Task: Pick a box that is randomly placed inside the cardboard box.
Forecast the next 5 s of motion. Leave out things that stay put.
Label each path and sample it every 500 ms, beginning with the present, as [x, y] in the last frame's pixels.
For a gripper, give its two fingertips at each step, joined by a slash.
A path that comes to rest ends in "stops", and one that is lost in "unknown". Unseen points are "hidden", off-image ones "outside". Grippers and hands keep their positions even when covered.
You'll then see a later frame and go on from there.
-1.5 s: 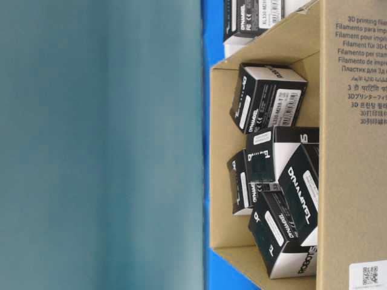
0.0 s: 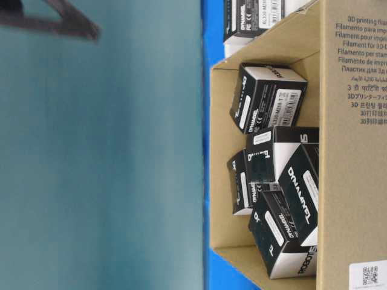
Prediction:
black and white Dynamixel box: [285, 233] [285, 233] [285, 233] [285, 233] [285, 233] [285, 233] [285, 233] [259, 222] [149, 167] [100, 55] [123, 3]
black two-finger robot gripper: [99, 33]/[97, 37] [126, 132]/[124, 137] [166, 206]/[164, 212] [186, 210]/[169, 228] [246, 213]/[216, 240] [275, 215]/[240, 243] [294, 218]/[264, 244] [268, 214]/[244, 237] [150, 160]/[138, 180] [93, 63]/[86, 79] outside

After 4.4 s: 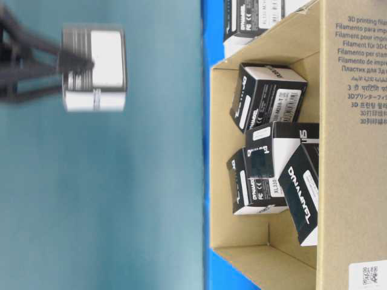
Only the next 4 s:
black and white Dynamixel box: [94, 68] [123, 4] hidden hidden hidden hidden hidden hidden hidden

